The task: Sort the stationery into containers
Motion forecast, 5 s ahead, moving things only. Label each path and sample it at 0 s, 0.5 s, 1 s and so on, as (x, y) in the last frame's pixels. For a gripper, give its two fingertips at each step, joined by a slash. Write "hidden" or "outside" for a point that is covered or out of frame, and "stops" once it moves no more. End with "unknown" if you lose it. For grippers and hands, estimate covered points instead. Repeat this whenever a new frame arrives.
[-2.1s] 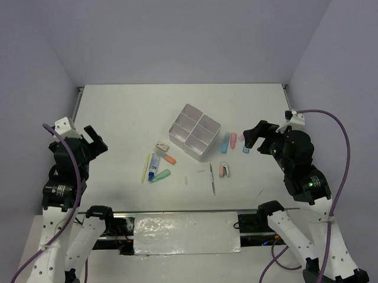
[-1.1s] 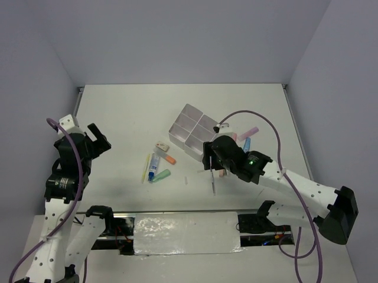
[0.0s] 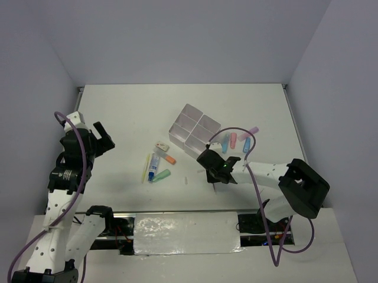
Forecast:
blue and white pen: (213, 178) (214, 176) (228, 169) (235, 171) (237, 172) (237, 172) (221, 172) (197, 173) (188, 174) stops
clear pen cap: (186, 180) (186, 180) (186, 180) hidden hidden hidden hidden (184, 143) stops
robot's left gripper: (87, 146)/(108, 136) (111, 138)/(131, 132) (171, 164)/(190, 164) (179, 174)/(194, 173) (181, 179)/(187, 179) (185, 179)/(186, 179) (184, 161)/(186, 161) (182, 140)/(183, 140) (184, 144)/(185, 145) (180, 142)/(180, 142) (180, 145)/(181, 146)
robot's right gripper: (212, 177)/(212, 177) (213, 176)/(213, 176) (229, 166)/(229, 166) (237, 171)/(237, 171) (238, 172)/(238, 172) (238, 172)/(238, 172) (227, 171)/(227, 171) (196, 174)/(196, 174) (186, 174)/(186, 174) (187, 173)/(187, 173) (188, 171)/(188, 171)

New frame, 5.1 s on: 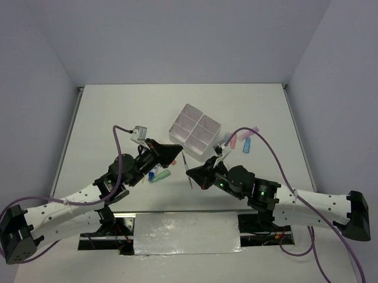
blue and white pen: (187, 170) (186, 170) (185, 171) (184, 170) (184, 169) (184, 168) (182, 163) (181, 156) stops
clear pen cap: (181, 146) (180, 146) (178, 145) (178, 145) (178, 145) (178, 146) (179, 144) (177, 139) (178, 139) (181, 140) hidden
robot's left gripper: (180, 146)/(181, 146) (179, 145)/(180, 145) (177, 145)/(178, 145) (177, 145)/(178, 145) (177, 145)/(178, 145) (178, 146)/(179, 146) (178, 145)/(179, 145) (178, 145)/(183, 146) (182, 148)/(182, 148) (179, 142)/(187, 152) (181, 133)/(186, 139)
robot's right gripper: (188, 170)/(188, 170) (187, 170)/(187, 170) (185, 171)/(185, 171) (185, 170)/(185, 170) (184, 169)/(184, 169) (184, 167)/(184, 167) (183, 162)/(183, 162) (181, 154)/(181, 154) (174, 161)/(179, 156) (178, 160)/(178, 159) (177, 162)/(178, 161)

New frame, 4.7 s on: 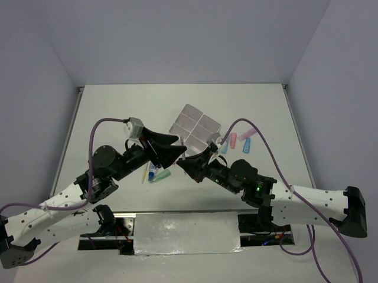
blue and white pen: (184, 156) (183, 156) (183, 156) (182, 153) (178, 147) (176, 145) hidden hidden hidden hidden hidden
robot's left gripper: (178, 137)/(186, 147) (182, 133)/(186, 137) (181, 133)/(186, 137) (183, 135)/(185, 137) (179, 129)/(180, 130) (178, 129)/(179, 130) (170, 121)/(184, 130) (117, 116)/(141, 118) (108, 148)/(132, 152) (108, 148)/(131, 151) (113, 148)/(137, 150)
robot's right gripper: (178, 160)/(178, 159) (177, 162)/(178, 161) (178, 162)/(178, 161) (178, 162)/(179, 161) (174, 150)/(175, 149) (172, 150)/(172, 149) (165, 137)/(166, 136) (193, 112)/(194, 112) (202, 113)/(204, 113) (203, 114)/(207, 113) (203, 121)/(215, 118)

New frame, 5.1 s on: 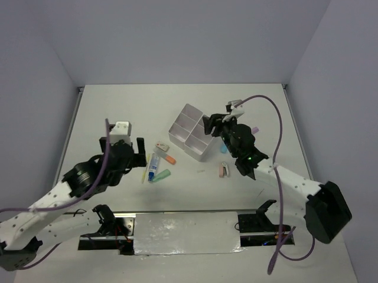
thin yellow highlighter: (145, 168) (145, 168) (145, 168) (144, 168) (144, 170) (134, 152) (125, 155) (127, 156) stops
robot's left gripper: (121, 150)/(144, 150) (133, 160)/(151, 157) (134, 167)/(148, 164) (138, 168)/(147, 166) (140, 169)/(142, 169) (134, 150)/(136, 150) (124, 154)/(126, 154) (127, 155)/(129, 155) stops
robot's right gripper: (204, 116)/(217, 114) (208, 135)/(221, 131) (208, 146)/(220, 141) (205, 150)/(216, 144) (195, 157)/(210, 150) (196, 161)/(215, 163) (198, 163)/(206, 168) (199, 165)/(205, 170) (200, 164)/(205, 168) (203, 168)/(206, 171) (204, 170)/(204, 170)

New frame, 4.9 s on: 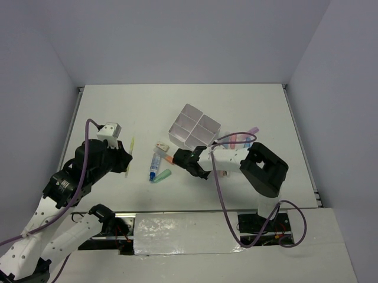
thin yellow highlighter: (130, 157) (131, 157) (159, 163) (170, 164) (175, 167) stops
clear highlighter cap: hidden hidden (202, 137) (190, 134) (182, 135) (179, 137) (178, 138) stops
robot's left gripper: (130, 156)/(132, 156) (131, 156)/(132, 156) (158, 161)/(159, 161) (172, 162)/(172, 163) (176, 166)/(176, 167) (175, 166)/(176, 166) stops
robot's right gripper: (204, 170)/(205, 171) (199, 169)/(199, 169) (203, 134)/(203, 134) (192, 127)/(193, 127) (183, 130)/(183, 130) (180, 132)/(181, 132) (180, 132)/(180, 132) (179, 134)/(180, 134) (181, 132)/(181, 132) (179, 133)/(179, 133) (178, 134)/(179, 134)

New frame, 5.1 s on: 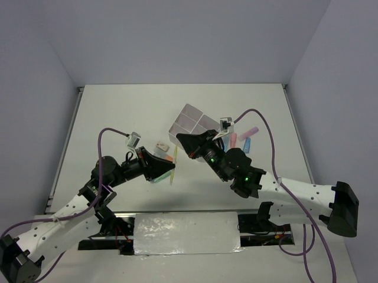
thin yellow highlighter: (174, 165) (173, 165) (173, 163) (172, 161) (172, 161) (170, 155) (171, 153) (170, 157) (171, 162) (173, 166) (173, 168)
clear highlighter cap: (177, 139) (176, 140) (175, 141) (175, 142) (171, 143) (167, 139) (169, 136) (169, 140) (171, 145) hidden hidden
robot's left gripper: (174, 164)/(174, 164) (173, 164)/(174, 164) (173, 162)/(173, 163) (172, 160)/(173, 161) (171, 160)/(172, 161) (171, 156)/(172, 157) (171, 154)/(172, 155) (176, 159)/(176, 159) (175, 164)/(175, 165) (180, 170)/(180, 171) (178, 172)/(178, 172)
robot's right gripper: (178, 134)/(178, 134) (177, 135)/(177, 135) (176, 136)/(177, 136) (176, 137)/(176, 137) (172, 139)/(172, 139) (166, 147)/(170, 145) (169, 147)/(169, 147) (168, 151)/(168, 151) (167, 154)/(174, 147) (166, 148)/(169, 144) (166, 150)/(167, 150)

